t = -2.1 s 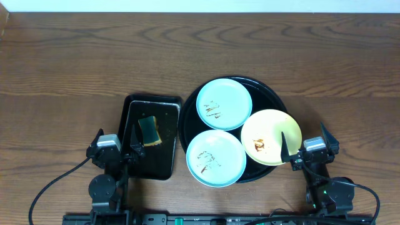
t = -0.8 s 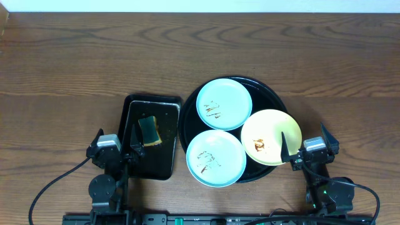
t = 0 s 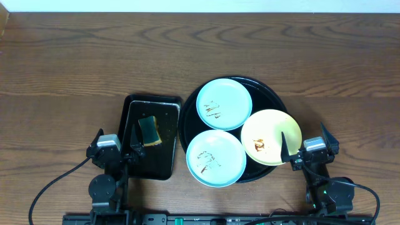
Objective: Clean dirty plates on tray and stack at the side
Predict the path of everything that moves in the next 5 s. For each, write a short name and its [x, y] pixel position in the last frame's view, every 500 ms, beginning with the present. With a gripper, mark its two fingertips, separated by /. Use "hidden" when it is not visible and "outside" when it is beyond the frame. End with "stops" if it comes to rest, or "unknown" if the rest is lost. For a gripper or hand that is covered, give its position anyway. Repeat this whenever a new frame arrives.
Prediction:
robot's left gripper: [104, 130]/[134, 127] [104, 130]/[134, 127] [105, 130]/[135, 127] [110, 123]/[139, 120] [139, 111]/[163, 108] [137, 130]/[161, 122] [134, 129]/[157, 120] [128, 126]/[153, 118] [139, 126]/[153, 122] [140, 125]/[153, 121] [139, 133]/[163, 125]

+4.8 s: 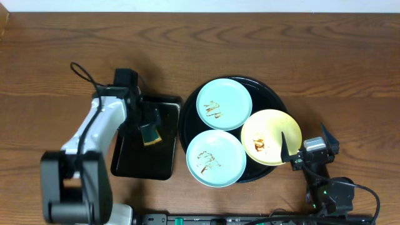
robot's left gripper: [135, 129]/[158, 121] [149, 143]/[173, 136] [144, 144]/[168, 135] [132, 140]/[158, 136] [147, 136]/[149, 136] [134, 137]/[159, 134] [135, 126]/[160, 125] [143, 124]/[153, 124] [148, 123]/[149, 123] stops

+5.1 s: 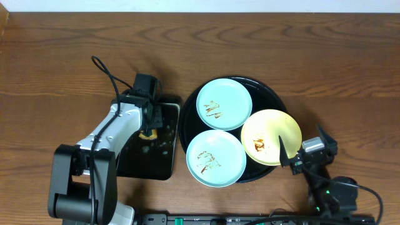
green and yellow sponge: [148, 126] [148, 125] [148, 125] [148, 125] [148, 124] [148, 124] [173, 123] [204, 122] [235, 121] [260, 137] [268, 133]
light blue plate: [224, 104] [224, 104] [224, 104] [224, 104] [224, 104] [217, 109] stops
light blue plate: [216, 158] [216, 158] [216, 158] [216, 158] [216, 158] [215, 166] [217, 167] stops
robot's left gripper: [148, 122]/[149, 122] [148, 121]/[149, 121] [148, 121]/[149, 121] [148, 120]/[149, 120] [148, 120]/[149, 120] [148, 120]/[149, 120] [147, 115]/[148, 115] [182, 109]/[183, 109] [236, 118]/[236, 118] [261, 134]/[262, 134] [270, 130]/[270, 130]
robot's right gripper: [280, 136]/[315, 125] [277, 138]/[308, 127] [265, 146]/[292, 151] [284, 132]/[311, 147] [283, 138]/[302, 152] [293, 146]/[293, 146] [293, 145]/[293, 145] [293, 146]/[293, 146] [290, 148]/[290, 148] stops

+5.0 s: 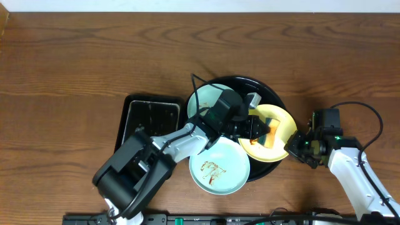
green and yellow sponge: [268, 133] [275, 140] [261, 134] [248, 129] [261, 136] [275, 144] [250, 122] [248, 123] [265, 124] [267, 143] [260, 143]
robot's left gripper: [270, 130]/[270, 130] [275, 138]/[276, 138] [257, 139]/[258, 139] [247, 127]/[248, 127] [276, 132]/[277, 132] [274, 142]/[275, 142] [249, 120]/[250, 119] [247, 120]/[248, 120] [265, 121]/[266, 121] [268, 140]/[269, 140] [258, 142]/[259, 142]

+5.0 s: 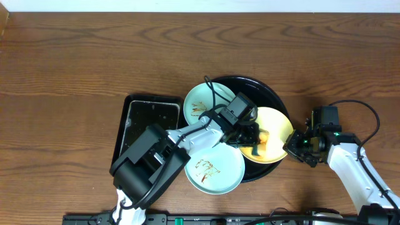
green and yellow sponge: [260, 143] [246, 128] [245, 123] [244, 113] [201, 105] [171, 104] [169, 106] [167, 108] [148, 112] [134, 112] [146, 125]
yellow plate: [264, 135] [264, 135] [264, 134] [264, 135] [265, 132] [261, 107] [269, 96] [279, 85] [289, 78] [291, 67] [295, 67]
robot's left gripper: [258, 142]/[259, 142] [242, 127]/[243, 126] [243, 120]/[244, 120] [243, 108]/[244, 108] [197, 101]/[198, 101] [168, 100]/[169, 100] [166, 101]/[167, 101] [167, 101]/[168, 101] [139, 110]/[140, 110] [128, 108]/[129, 108] [144, 124]/[145, 124]
robot's right gripper: [287, 150]/[287, 150] [287, 150]/[287, 150] [287, 150]/[287, 150] [287, 149]/[287, 149] [289, 144]/[289, 144] [288, 112]/[288, 112] [298, 116]/[298, 116] [317, 91]/[317, 91] [319, 83]/[319, 83] [313, 68]/[313, 68] [316, 67]/[316, 67]

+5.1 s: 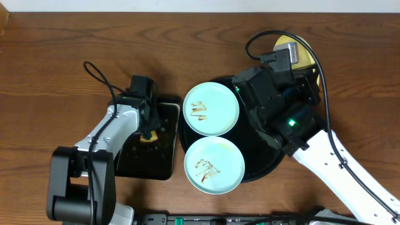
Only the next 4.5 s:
yellow plate: [296, 67] [283, 75] [275, 90] [305, 87] [350, 104] [353, 112] [357, 114] stops
robot's right gripper: [316, 67]/[316, 67] [301, 70]/[301, 70] [281, 79]/[281, 79] [347, 89]/[347, 89] [383, 116]/[383, 116] [379, 134]/[379, 134] [371, 127]/[383, 142] [358, 73]/[376, 89] [265, 89]/[284, 97] [242, 93]/[260, 99]

